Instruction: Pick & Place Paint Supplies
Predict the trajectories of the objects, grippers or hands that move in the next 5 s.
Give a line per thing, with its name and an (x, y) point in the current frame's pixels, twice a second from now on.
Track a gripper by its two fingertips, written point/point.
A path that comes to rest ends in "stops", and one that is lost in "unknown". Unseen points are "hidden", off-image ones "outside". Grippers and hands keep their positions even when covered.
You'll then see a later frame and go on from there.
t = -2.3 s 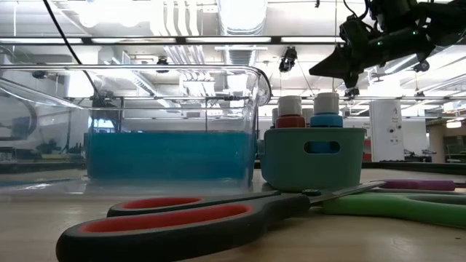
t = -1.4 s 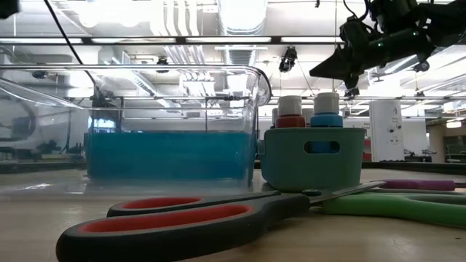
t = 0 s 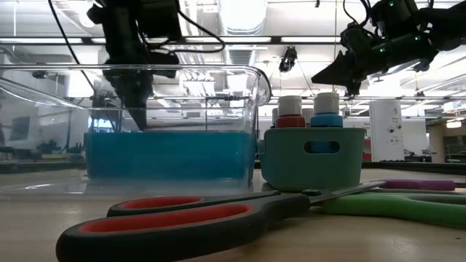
robot's left gripper: (143, 122)/(143, 122) (144, 124)/(144, 124) (158, 95)/(159, 95) outside outside outside stops
robot's right gripper: (312, 79)/(312, 80) (312, 79)/(312, 79) (312, 78)/(312, 78) (319, 57)/(318, 57) (338, 45)/(337, 45) (395, 72)/(375, 83) (443, 136)/(415, 140) (458, 163)/(421, 165) (443, 170)/(406, 170) (449, 198)/(409, 192) (430, 196)/(423, 195)

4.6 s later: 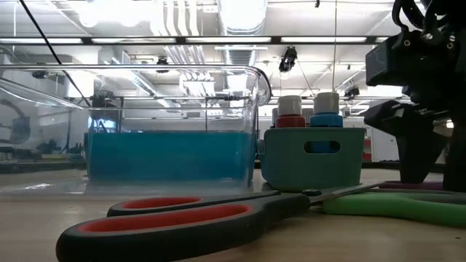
purple scissors: (421, 187) (432, 187) (435, 172) (435, 131) (439, 83) (442, 36) (428, 5) (404, 1) hidden hidden hidden
robot's right gripper: (449, 198)/(410, 192) (428, 196)/(425, 195) (429, 179)/(428, 179) (417, 121)/(416, 121) (407, 61)/(406, 62) outside outside outside outside outside outside

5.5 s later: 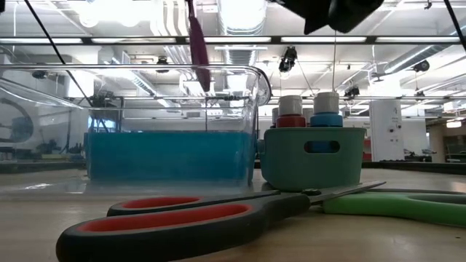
purple scissors: (194, 15) (185, 35) (183, 52) (172, 72) (168, 80) (142, 118) (116, 156) stops

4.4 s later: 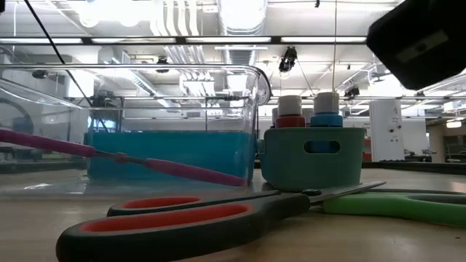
green scissors: (379, 204) (379, 204) (379, 204) (379, 204) (379, 204) (385, 203) (391, 203) (400, 202) (404, 203) (410, 195) (418, 182)
black and red scissors: (211, 218) (211, 218) (211, 218) (211, 218) (211, 218) (217, 219) (223, 220) (237, 222) (236, 221) (235, 219) (232, 216)

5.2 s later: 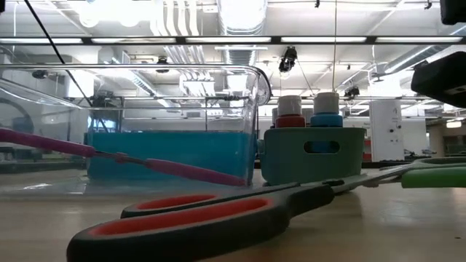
green scissors: (421, 176) (422, 169) (415, 104) (396, 26) (331, 1) (230, 9) (160, 29) (142, 71) (154, 99) (177, 165) (186, 165)
black and red scissors: (232, 215) (233, 224) (233, 228) stops
robot's right gripper: outside outside outside outside (351, 9)/(349, 10) outside (207, 47)/(206, 47) (202, 84)/(202, 85) (209, 80)/(209, 80) (213, 53)/(207, 60) outside

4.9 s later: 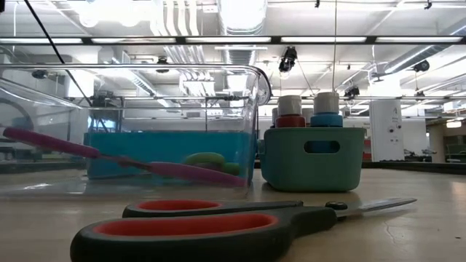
black and red scissors: (233, 228) (233, 228) (233, 228) (238, 227) (243, 226) (246, 224) (248, 222) (453, 221) (450, 218) (441, 231) (441, 250)
robot's right gripper: outside outside/(358, 31) (422, 165)/(360, 162) (399, 201)/(351, 192) (411, 210)/(362, 201) (407, 210)/(360, 200) (395, 209)/(353, 196) outside/(459, 218) outside/(444, 210) outside/(436, 211) outside

